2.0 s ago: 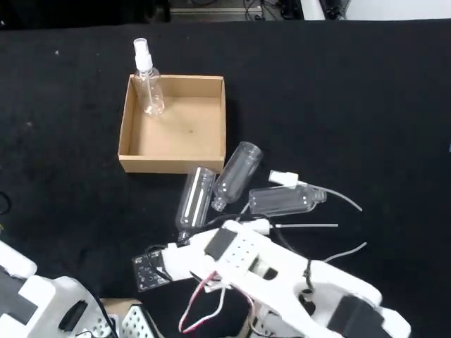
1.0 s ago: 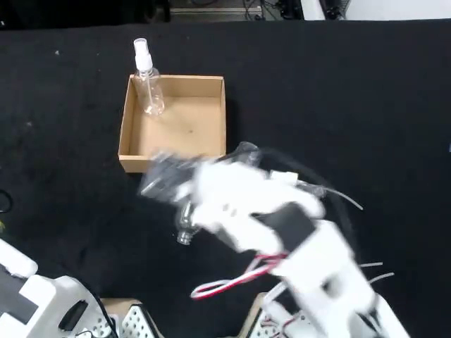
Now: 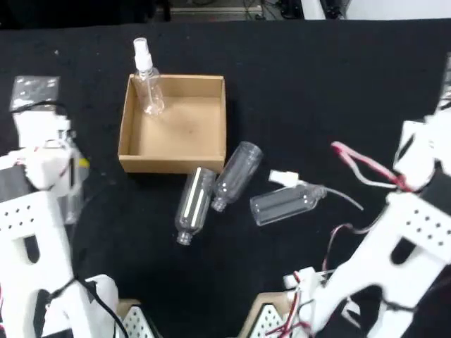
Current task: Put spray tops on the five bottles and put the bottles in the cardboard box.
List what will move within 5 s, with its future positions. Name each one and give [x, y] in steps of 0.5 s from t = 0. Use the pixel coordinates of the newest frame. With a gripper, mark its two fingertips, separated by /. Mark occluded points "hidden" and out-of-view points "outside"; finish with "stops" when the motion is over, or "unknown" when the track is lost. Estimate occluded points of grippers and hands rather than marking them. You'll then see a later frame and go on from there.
clear plastic bottle: [70, 189] [139, 169] [143, 147] [144, 152] [151, 154] [159, 156] [163, 158] [160, 155] [145, 135] [141, 119] [143, 110]
white spray top: hidden [402, 155] [284, 74] [179, 47] [175, 55] [170, 64] [164, 92] [154, 125] [135, 109] [132, 89] [135, 76]
left gripper: [54, 154]/[82, 156] [127, 146]/[164, 147] [125, 138]/[165, 142] [125, 139]/[166, 141] [133, 140]/[174, 144] [142, 141]/[181, 146] [147, 142]/[185, 147] [143, 139]/[182, 144] [124, 121]/[167, 123] [121, 103]/[162, 103] [125, 95]/[162, 95]
right gripper: [433, 130]/[450, 127] [416, 109]/[440, 106] [280, 44]/[311, 44] [168, 20]/[200, 17] [162, 31]/[192, 26] [155, 42]/[184, 35] [145, 68]/[175, 55] [188, 93]/[213, 75] [253, 108]/[276, 103] [255, 127]/[275, 124] [260, 138]/[278, 136]

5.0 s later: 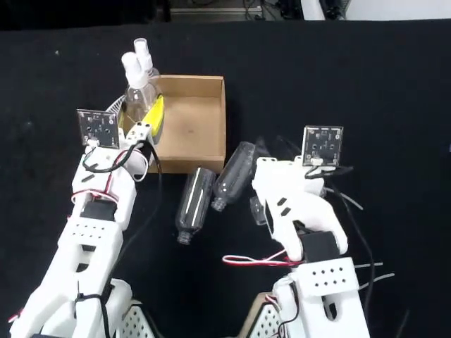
clear plastic bottle: [143, 110] [142, 101] [139, 102] [139, 103] [140, 106] [144, 117] [144, 115] [145, 115] [146, 120] stops
white spray top: [135, 76] [137, 66] [133, 70] [133, 73] [135, 77] [139, 87] [139, 87] [140, 87] [142, 96] stops
left gripper: [125, 95]/[162, 95] [123, 84]/[161, 84] [122, 86]/[157, 84] [123, 86]/[156, 84] [126, 89]/[157, 89] [128, 100]/[159, 99] [129, 99]/[159, 99] [130, 99]/[163, 99] [131, 99]/[175, 101] [123, 101]/[168, 104] [117, 96]/[166, 97]
right gripper: [260, 138]/[278, 136] [256, 142]/[273, 139] [249, 142]/[267, 139] stops

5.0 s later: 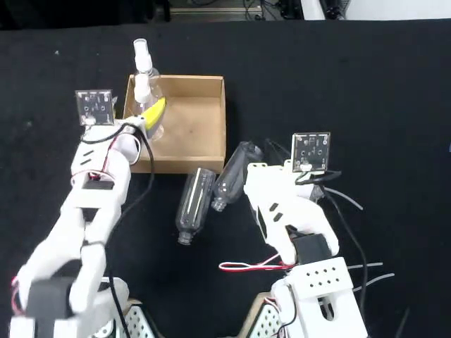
left gripper: [117, 96]/[166, 97] [91, 125]/[123, 123] [72, 145]/[92, 140] [62, 152]/[78, 145] [55, 157]/[68, 149] [56, 156]/[70, 149] [56, 156]/[70, 149] [56, 156]/[70, 149] [56, 156]/[70, 149] [60, 155]/[73, 148] [71, 163]/[86, 157]
right gripper: [249, 142]/[267, 139] [247, 135]/[266, 132] [228, 131]/[245, 127] [183, 128]/[195, 124] [147, 125]/[155, 122] [146, 123]/[155, 120] [151, 116]/[160, 112] [172, 104]/[184, 100] [288, 178]/[299, 171] [356, 215]/[366, 206] outside

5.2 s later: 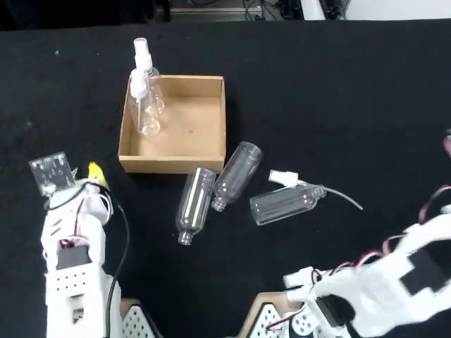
white spray top with straight tube: [315, 275] [315, 275] [315, 275] [315, 275] [315, 275] [315, 273] [312, 265] [310, 259] stops
left gripper: [77, 168]/[92, 163] [125, 164]/[142, 164] [231, 212]/[241, 223] [285, 246]/[289, 264] [297, 262]/[301, 282] [299, 266]/[303, 284] [295, 258]/[299, 276] [291, 249]/[295, 266] [289, 250]/[294, 268] [293, 257]/[298, 276] [300, 255]/[305, 274]

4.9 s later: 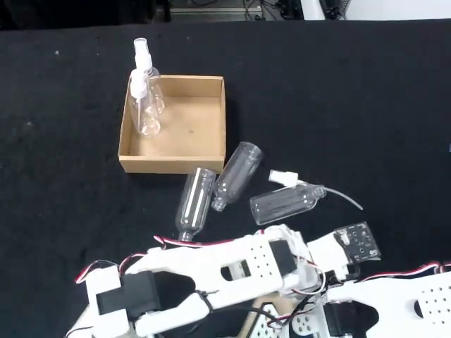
white spray top with straight tube: [310, 259] [309, 257] [318, 270] hidden hidden hidden [319, 273] [316, 266] [311, 257] hidden hidden
left gripper: [299, 258]/[304, 277] [305, 246]/[311, 263] [309, 262]/[314, 278] [310, 266]/[315, 283] [310, 265]/[315, 282] [310, 265]/[315, 282] [309, 266]/[314, 282] [312, 261]/[319, 278] [316, 255]/[325, 274] [316, 257]/[324, 276] [314, 262]/[321, 280]

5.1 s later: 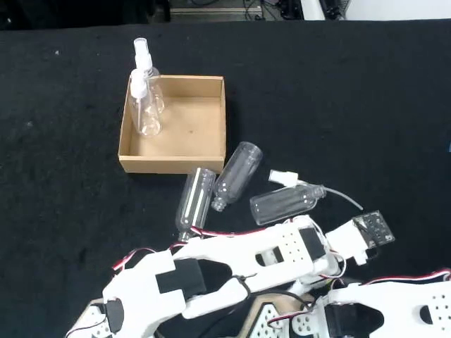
white spray top with curved tube: [315, 279] [294, 273] [273, 268] [252, 262] stops
left gripper: [314, 263]/[321, 281] [289, 251]/[296, 268] [265, 239]/[272, 255] [241, 227]/[248, 242] [230, 232]/[240, 247] [239, 258]/[248, 277] [235, 259]/[242, 279] [233, 259]/[239, 281] [238, 260]/[245, 282] [243, 260]/[250, 282] [244, 259]/[251, 282]

